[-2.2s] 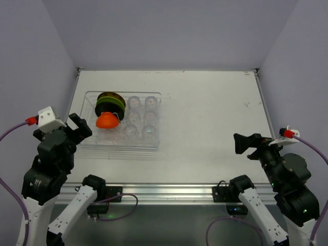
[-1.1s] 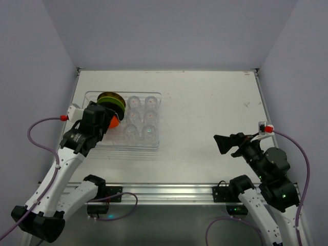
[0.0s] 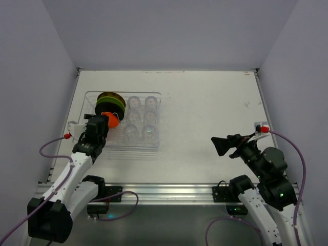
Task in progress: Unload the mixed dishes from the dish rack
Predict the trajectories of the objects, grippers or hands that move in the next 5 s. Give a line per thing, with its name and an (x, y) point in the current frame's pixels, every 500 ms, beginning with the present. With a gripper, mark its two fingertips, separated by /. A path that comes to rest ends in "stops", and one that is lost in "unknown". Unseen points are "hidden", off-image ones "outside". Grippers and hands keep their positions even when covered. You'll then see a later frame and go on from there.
orange bowl: (108, 120) (108, 120) (108, 120) (108, 120) (108, 120) (108, 119) (108, 119) (108, 118) (104, 112) (124, 103) (177, 106)
robot's left gripper: (102, 133)/(104, 116) (105, 130)/(107, 114) (106, 128)/(107, 113) (107, 126)/(107, 112) (106, 124)/(105, 113) (107, 122)/(106, 114) (108, 121)/(107, 117) (107, 120)/(107, 117) (102, 105)/(102, 105) (115, 90)/(115, 90) (190, 120)/(190, 120)
robot's right gripper: (213, 137)/(227, 136) (210, 137)/(224, 135) (209, 137)/(222, 135) (208, 137)/(221, 135) (205, 137)/(218, 136) (204, 137)/(217, 134) (203, 137)/(216, 135) (204, 137)/(217, 135) (204, 137)/(217, 135) (205, 136)/(218, 134) (225, 103)/(242, 108)

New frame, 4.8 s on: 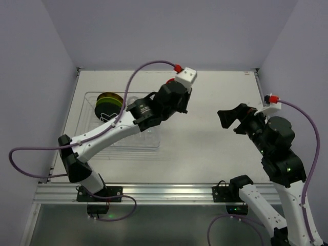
orange bowl: (173, 88) (187, 145) (183, 148) (182, 147) (190, 120) (186, 99) stops
robot's left gripper: (188, 98)/(188, 98) (189, 162)/(189, 162) (184, 165)/(184, 165) (183, 164)/(183, 165) (173, 131)/(179, 152) (133, 93)/(154, 101) (107, 100)/(127, 98) (104, 103)/(123, 96) (101, 110)/(110, 98) (108, 111)/(112, 100) (107, 110)/(109, 103)
robot's right gripper: (219, 111)/(236, 114) (203, 117)/(217, 118) (191, 143)/(196, 141) (192, 145)/(193, 145) (202, 120)/(202, 120) (195, 99)/(195, 99) (195, 100)/(197, 101) (196, 88)/(203, 91) (198, 110)/(211, 114) (201, 129)/(212, 129) (203, 131)/(216, 129)

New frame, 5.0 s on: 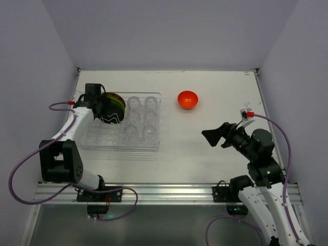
black plate: (110, 112) (109, 114) (107, 112) (101, 107) (147, 74) (163, 106) (175, 137) (176, 137) (181, 133) (207, 115) (224, 107)
robot's left gripper: (108, 110)/(109, 103) (108, 107)/(108, 107) (105, 105)/(105, 105) (98, 101)/(98, 101) (148, 81)/(148, 81) (174, 142)/(174, 142) (173, 151)/(173, 151) (174, 151)/(174, 151) (173, 136)/(177, 154) (153, 101)/(170, 116) (114, 93)/(136, 93)
robot's right gripper: (203, 131)/(216, 130) (203, 132)/(216, 131) (203, 132)/(216, 131) (205, 131)/(218, 130) (217, 115)/(231, 118) (205, 114)/(218, 116) (185, 135)/(192, 135) (184, 136)/(185, 136) (189, 131)/(189, 131) (223, 116)/(223, 116) (231, 112)/(231, 112)

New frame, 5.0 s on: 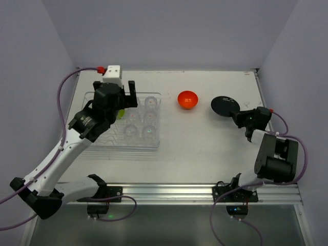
green plate: (110, 108) (110, 108) (110, 108) (110, 108) (110, 108) (110, 108) (110, 108) (110, 108) (113, 104) (135, 97) (180, 140)
robot's left gripper: (112, 93)/(134, 93) (100, 99)/(122, 95) (99, 104)/(119, 98) (101, 108)/(118, 95) (99, 107)/(105, 90) (107, 105)/(110, 93) (110, 106)/(111, 98) (110, 101)/(110, 101) (108, 95)/(108, 95) (135, 95)/(135, 95) (181, 156)/(181, 156)
robot's right gripper: (231, 112)/(231, 112) (230, 112)/(230, 114) (228, 108)/(232, 122) (232, 104)/(236, 118) (224, 121)/(230, 130) (222, 127)/(229, 135) (221, 130)/(228, 138) (222, 129)/(228, 137) (222, 129)/(228, 137) (226, 121)/(234, 129) (207, 119)/(215, 126)

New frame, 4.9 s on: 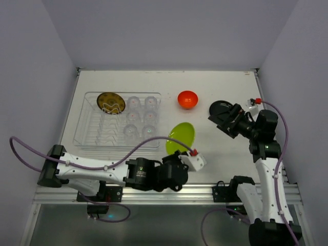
green plate: (180, 139) (180, 150) (179, 151) (183, 143) (205, 124) (226, 109) (226, 104) (223, 110) stops
robot's left gripper: (181, 152)/(181, 152) (175, 162)/(175, 162) (172, 163)/(172, 163) (172, 153)/(169, 168) (146, 110)/(161, 126) (89, 80)/(111, 78) (97, 83)/(118, 82) (97, 83)/(118, 82) (97, 86)/(118, 82) (100, 96)/(115, 84) (107, 106)/(113, 90)
robot's right gripper: (210, 118)/(217, 126) (190, 137)/(199, 138) (189, 149)/(191, 148) (189, 146)/(190, 146) (216, 122)/(216, 122) (237, 120)/(237, 120) (233, 109)/(234, 110) (231, 115)/(232, 116) (233, 111)/(237, 118) (228, 103)/(237, 116) (215, 119)/(222, 127)

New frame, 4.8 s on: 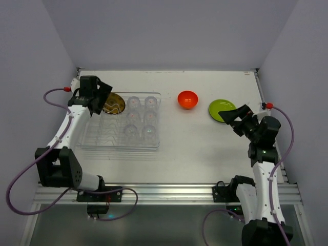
yellow patterned plate: (111, 103) (111, 103) (111, 103) (109, 100) (120, 85) (142, 93) (170, 122) (181, 133) (187, 129) (212, 117) (228, 109)
robot's left gripper: (102, 106)/(110, 90) (110, 104)/(113, 92) (111, 95)/(111, 93) (107, 93)/(107, 93) (105, 79)/(105, 79) (171, 104)/(171, 104) (173, 142)/(173, 142) (177, 146)/(177, 146) (177, 138)/(175, 150) (122, 93)/(143, 103) (101, 116)/(122, 120)
robot's right gripper: (220, 112)/(228, 121) (211, 126)/(218, 132) (212, 126)/(219, 132) (212, 128)/(219, 133) (214, 125)/(222, 130) (216, 113)/(223, 118) (195, 119)/(204, 122) (194, 132)/(198, 132) (195, 134)/(195, 134) (231, 124)/(231, 124) (237, 111)/(237, 111)

